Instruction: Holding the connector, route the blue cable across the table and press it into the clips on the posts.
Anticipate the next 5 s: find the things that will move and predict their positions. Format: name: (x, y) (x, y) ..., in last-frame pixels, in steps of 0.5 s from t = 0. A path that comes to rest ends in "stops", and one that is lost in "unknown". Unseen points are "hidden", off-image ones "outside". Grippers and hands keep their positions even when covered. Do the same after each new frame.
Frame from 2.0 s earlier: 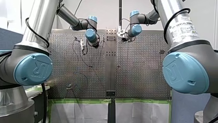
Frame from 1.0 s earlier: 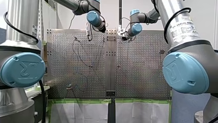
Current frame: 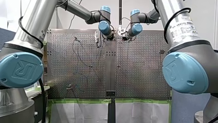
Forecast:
robot's left gripper: (112, 36) (112, 38) (112, 40) (110, 39) (110, 39) (110, 41) (110, 46) (111, 52) (110, 57) (109, 64) (111, 69)
robot's right gripper: (123, 38) (123, 38) (123, 38) (123, 38) (123, 38) (122, 39) (123, 46) (125, 53) (125, 52) (128, 58) (127, 64)

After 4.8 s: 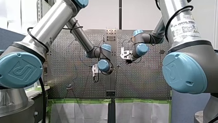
robot's left gripper: (110, 69) (113, 67) (113, 68) (113, 68) (112, 65) (112, 66) (113, 68) (117, 66) (126, 65) (126, 70) (129, 65)
robot's right gripper: (127, 61) (128, 64) (129, 65) (131, 67) (133, 65) (135, 64) (135, 64) (137, 64) stops

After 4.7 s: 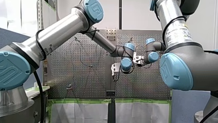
robot's left gripper: (127, 69) (129, 64) (130, 66) (128, 69) (128, 69) (129, 67) (128, 59) (128, 51) (130, 46) (127, 43) (127, 41)
robot's right gripper: (138, 64) (138, 64) (138, 64) (138, 64) (138, 64) (138, 64) (138, 57) (138, 46) (138, 40) (138, 38) (139, 36)

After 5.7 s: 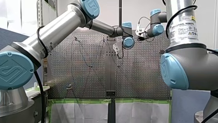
robot's left gripper: (126, 43) (124, 44) (126, 44) (125, 45) (128, 43) (129, 36) (126, 29) (123, 22) (119, 15) (114, 9) (113, 15)

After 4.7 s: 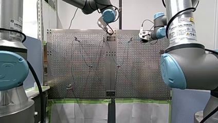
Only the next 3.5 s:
robot's left gripper: (113, 11) (112, 21) (110, 43) (108, 51) (103, 60) (98, 67) stops

